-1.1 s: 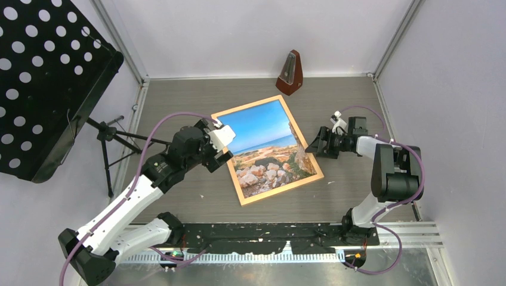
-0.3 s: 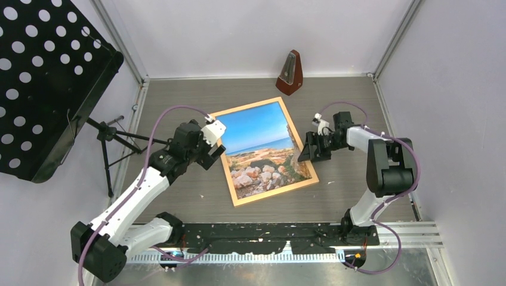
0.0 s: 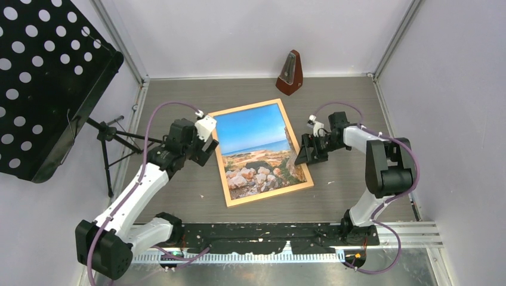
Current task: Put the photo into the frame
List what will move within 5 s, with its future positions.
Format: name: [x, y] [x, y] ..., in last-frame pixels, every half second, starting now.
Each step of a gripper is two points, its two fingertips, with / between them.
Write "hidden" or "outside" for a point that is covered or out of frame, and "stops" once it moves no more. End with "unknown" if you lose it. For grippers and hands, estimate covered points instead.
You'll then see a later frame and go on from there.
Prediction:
robot's left gripper: [185, 139]/[205, 153] [171, 138]/[195, 148] [164, 140]/[190, 149] [163, 143]/[189, 150] [161, 145]/[187, 150] [155, 145]/[182, 149] stops
robot's right gripper: [296, 163]/[307, 163] [316, 139]/[336, 134] [341, 136]/[366, 133] [342, 137]/[368, 134] [348, 138]/[375, 136] [348, 138]/[375, 135] [347, 139]/[373, 135] [345, 140]/[371, 135] stops

